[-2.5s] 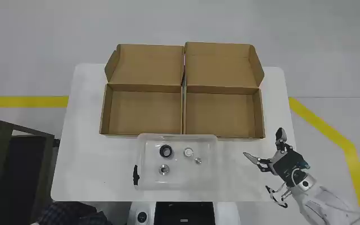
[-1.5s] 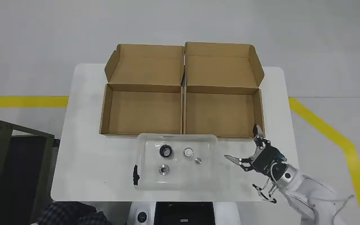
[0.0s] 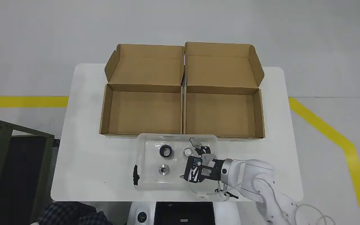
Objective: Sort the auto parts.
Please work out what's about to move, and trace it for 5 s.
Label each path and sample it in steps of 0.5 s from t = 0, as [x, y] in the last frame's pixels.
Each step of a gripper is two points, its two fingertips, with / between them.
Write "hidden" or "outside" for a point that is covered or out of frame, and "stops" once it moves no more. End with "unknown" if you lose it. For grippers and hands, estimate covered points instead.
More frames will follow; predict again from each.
white plastic bottle: [188, 152] [188, 152] [187, 154] [187, 156] [188, 154] [194, 144] [204, 129] [208, 119] [202, 113] [202, 106] [202, 105]
robot gripper: [180, 177]/[190, 138] [182, 175]/[191, 138] [181, 165]/[184, 147] [180, 162]/[182, 148] [179, 161]/[183, 146] [187, 150]/[192, 134] [197, 134]/[204, 118] [201, 124]/[208, 109] [195, 117]/[204, 102] [195, 109]/[204, 96] [195, 107]/[203, 95]

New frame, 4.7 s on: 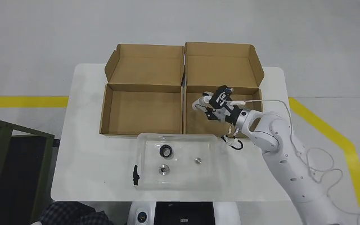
robot gripper: [195, 105]/[204, 93] [193, 108]/[202, 97] [189, 113]/[203, 95] [187, 130]/[203, 101] [186, 157]/[197, 116] [187, 175]/[191, 136] [189, 177]/[192, 141] [190, 175]/[192, 146] [190, 170]/[191, 151] [190, 165]/[190, 154] [187, 161]/[188, 150]

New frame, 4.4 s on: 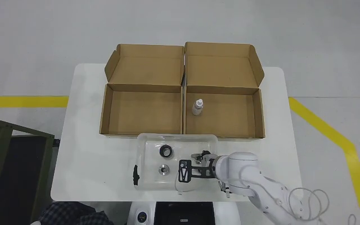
small metal part with yellowish base: [198, 161] [194, 157] [190, 152] [187, 146] [192, 133] [196, 125] [199, 124] [204, 121] [210, 117] [217, 113] hidden
robot gripper: [191, 166]/[191, 155] [187, 162]/[188, 151] [184, 157]/[186, 147] [183, 151]/[186, 141] [188, 138]/[193, 125] [192, 131]/[198, 118] [195, 130]/[200, 117] [200, 126]/[205, 114] [205, 120]/[210, 110] [210, 114]/[215, 106] [207, 116]/[213, 107]

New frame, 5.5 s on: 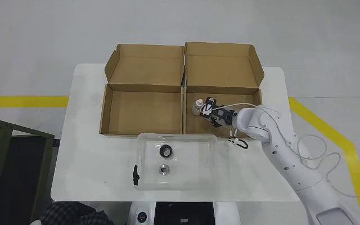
robot gripper: [204, 116]/[211, 107] [201, 119]/[212, 104] [191, 137]/[201, 109] [173, 163]/[180, 129] [167, 165]/[172, 132] [162, 167]/[165, 135] [159, 167]/[161, 137] [159, 163]/[162, 139] [159, 161]/[162, 141] [158, 161]/[161, 142] [160, 158]/[164, 139]

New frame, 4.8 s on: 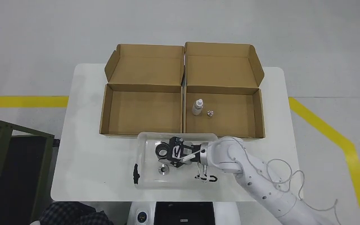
black cylindrical part: [163, 151] [169, 144] [179, 131] [184, 122] [182, 118] [175, 111] [166, 103] [162, 101] stops
robot gripper: [158, 161]/[161, 142] [163, 154]/[168, 133] [172, 141]/[182, 118] [177, 131]/[189, 110] [174, 126]/[187, 106] [168, 119]/[180, 100] [159, 110]/[170, 93] [158, 109]/[168, 93] [156, 108]/[167, 93] stops

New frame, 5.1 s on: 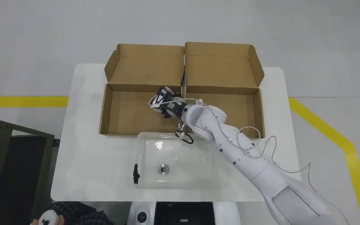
silver metal bushing: [164, 169] [164, 169] [164, 169] [164, 169] [164, 169] [164, 169] hidden hidden [164, 151] [171, 145] [182, 134]
robot gripper: [154, 110]/[168, 92] [147, 125]/[160, 93] [145, 154]/[152, 121] [149, 164]/[155, 132] [154, 173]/[158, 142] [157, 180]/[160, 152] [157, 177]/[158, 158] [157, 170]/[159, 155] [157, 162]/[160, 146] [164, 151]/[170, 135] [176, 140]/[184, 122]

